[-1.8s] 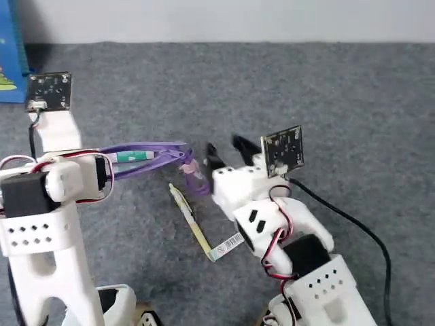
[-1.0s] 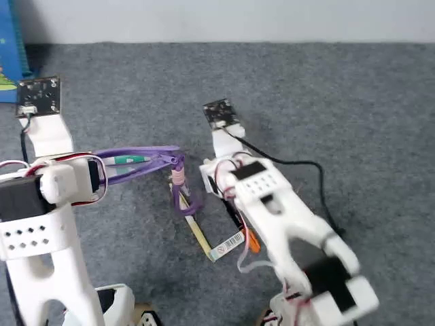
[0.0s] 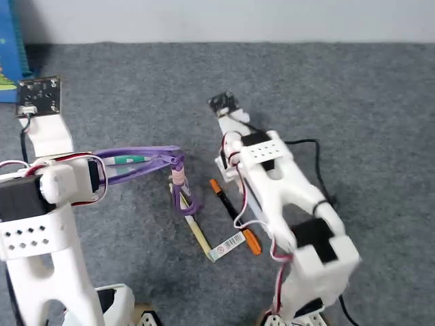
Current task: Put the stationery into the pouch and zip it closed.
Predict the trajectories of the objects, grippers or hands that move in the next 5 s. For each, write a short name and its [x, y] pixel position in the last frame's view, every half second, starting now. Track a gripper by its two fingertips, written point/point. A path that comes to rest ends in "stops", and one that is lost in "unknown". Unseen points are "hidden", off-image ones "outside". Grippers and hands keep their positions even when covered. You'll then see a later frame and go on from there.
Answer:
white pen: [246, 192] [249, 169] [197, 159] [154, 147] [126, 137] [136, 143] hidden hidden hidden hidden hidden
eraser with barcode sleeve: [226, 247] [226, 247] [226, 247] hidden hidden hidden hidden [226, 247] [226, 247] [223, 248] [218, 251]
right gripper: [231, 173]/[239, 168] [230, 142]/[239, 137] [178, 144]/[193, 136] [137, 137]/[154, 123] [111, 129]/[126, 115] [125, 135]/[140, 124] [152, 144]/[182, 122] [206, 177]/[235, 166] [219, 197]/[243, 187] [217, 200]/[229, 193] [218, 186]/[226, 182]

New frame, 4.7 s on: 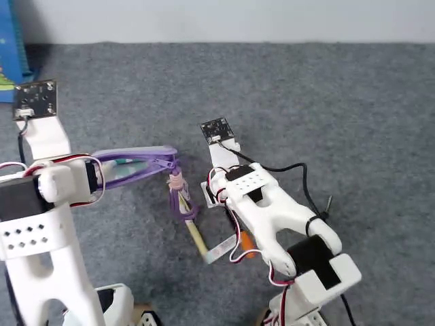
purple-trimmed mesh pouch: [123, 170] [123, 170] [122, 170] [122, 170] [122, 170] [121, 170] [114, 171] [106, 173] [98, 174] stops
green and white marker: [114, 163] [114, 163] [114, 164] [114, 164] [114, 164] [114, 163] [107, 164] [98, 166] [90, 168] stops
orange and black marker: [233, 219] [235, 205] [217, 192] [174, 169] [136, 142] [129, 141] [119, 149] [109, 159] [99, 169] stops
eraser with barcode sleeve: [222, 249] [216, 252] stops
left gripper: [80, 173]/[84, 176] [80, 174]/[84, 176] [80, 174]/[84, 177] [80, 174]/[84, 177] [80, 174]/[84, 177] [80, 174]/[84, 177] [73, 176]/[77, 179] [65, 179]/[69, 181] [56, 181]/[60, 184] stops
right gripper: [219, 198]/[226, 194] [218, 178]/[226, 173] [195, 163]/[208, 156] [154, 149]/[168, 139] [121, 127]/[136, 115] [119, 128]/[132, 119] [136, 148]/[152, 138] [159, 173]/[178, 161] [182, 197]/[204, 184] [174, 208]/[194, 197] [173, 208]/[184, 202]

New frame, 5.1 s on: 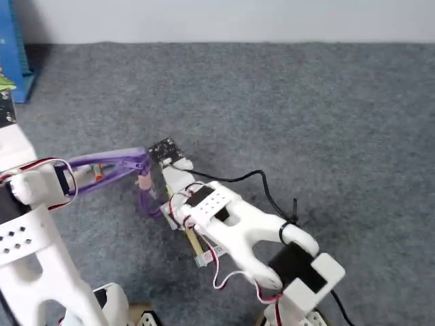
purple-trimmed mesh pouch: [97, 175] [95, 175] [101, 172] [106, 170] stops
green and white marker: [89, 168] [88, 168] [93, 165] [97, 163] [97, 164] [97, 164] hidden hidden hidden hidden hidden
orange and black marker: [98, 172] [97, 171] [101, 168] [104, 167] [105, 168] [107, 167] [113, 164] stops
yellow pen: [186, 221] [200, 208] [186, 185] [158, 160] [120, 137] [109, 149] [96, 172] stops
eraser with barcode sleeve: [214, 253] [228, 249] [231, 251] [231, 253] [231, 253] hidden hidden [231, 253] stops
left gripper: [54, 182]/[58, 185] [54, 182]/[58, 185] [61, 179]/[65, 182] [66, 177]/[70, 180] stops
right gripper: [174, 207]/[182, 203] [188, 189]/[196, 186] [176, 170]/[188, 165] [150, 150]/[167, 143] [115, 129]/[135, 122] [108, 137]/[130, 125] [133, 145]/[174, 120] [201, 169]/[237, 160] [227, 211]/[258, 208] [223, 229]/[247, 227] [219, 238]/[236, 240]

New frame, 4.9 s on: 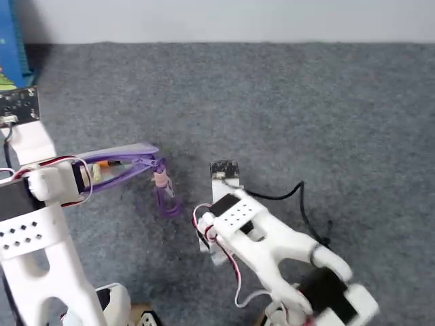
yellow pen: [97, 173] [100, 171] [104, 170] [105, 169] [105, 169] [105, 169] [117, 165] stops
eraser with barcode sleeve: [230, 252] [229, 252] [224, 212] [186, 174] [134, 154] [113, 151] [99, 170] stops
right gripper: [217, 238]/[237, 239] [221, 235]/[235, 236] [213, 202]/[230, 198] [171, 171]/[192, 161] [117, 154]/[139, 140] [99, 152]/[118, 139] [101, 153]/[137, 126] [133, 154]/[172, 130] [156, 184]/[194, 166] [154, 185]/[189, 171] [158, 184]/[186, 172]

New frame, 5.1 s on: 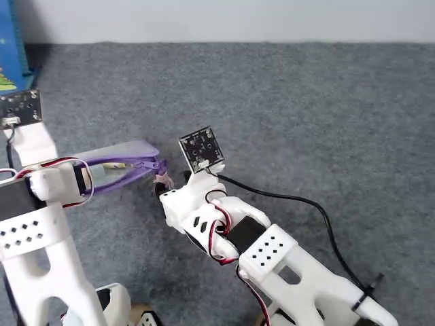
purple-trimmed mesh pouch: [110, 169] [110, 169] [110, 169] [122, 163] [150, 171] [155, 173] [152, 171] [136, 152] [134, 157] [150, 152] [185, 150]
yellow pen: [114, 165] [114, 165] [115, 166] [127, 160] hidden hidden [158, 169] [116, 159] [113, 162] hidden hidden
eraser with barcode sleeve: [97, 172] [97, 172] [98, 172] [109, 165] hidden hidden hidden [133, 153] hidden hidden hidden
left gripper: [70, 180]/[74, 183] [70, 180]/[74, 183] [71, 181]/[75, 183] [80, 171]/[85, 174] [141, 136]/[178, 145] [128, 140]/[174, 145] [94, 155]/[140, 153] [60, 198]/[126, 191] [74, 186]/[124, 186] [85, 163]/[133, 163] [121, 141]/[164, 145]
right gripper: [158, 183]/[186, 172] [152, 181]/[170, 173] [154, 185]/[169, 179] [165, 196]/[180, 189] [172, 206]/[187, 200] [175, 193]/[191, 186] [177, 174]/[194, 167] [163, 151]/[179, 143] [159, 158]/[174, 149] [172, 178]/[187, 168] [193, 203]/[208, 193]

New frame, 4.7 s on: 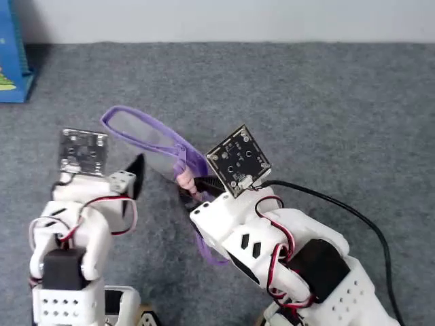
purple-trimmed mesh pouch: [160, 147] [201, 152] [233, 181] [245, 202] [248, 203] [251, 203] [250, 200] [245, 192] [238, 183] [231, 184] [220, 183]
yellow pen: hidden [217, 152] hidden hidden hidden hidden [252, 203] [251, 195] hidden hidden hidden
left gripper: [94, 153]/[143, 153] [138, 133]/[178, 139] [155, 144]/[196, 160] [151, 175]/[190, 206] [172, 189]/[201, 229] [199, 193]/[226, 234] [215, 196]/[234, 225] [216, 200]/[221, 209] [208, 200]/[213, 207] [201, 205]/[207, 212] [188, 207]/[194, 213]
right gripper: [179, 188]/[194, 179] [202, 213]/[217, 202] [223, 220]/[238, 209] [236, 220]/[251, 210] [243, 224]/[258, 214] [244, 226]/[260, 217] [243, 226]/[258, 217] [248, 220]/[264, 212] [280, 188]/[296, 182] [314, 162]/[329, 159] [333, 161]/[343, 161]

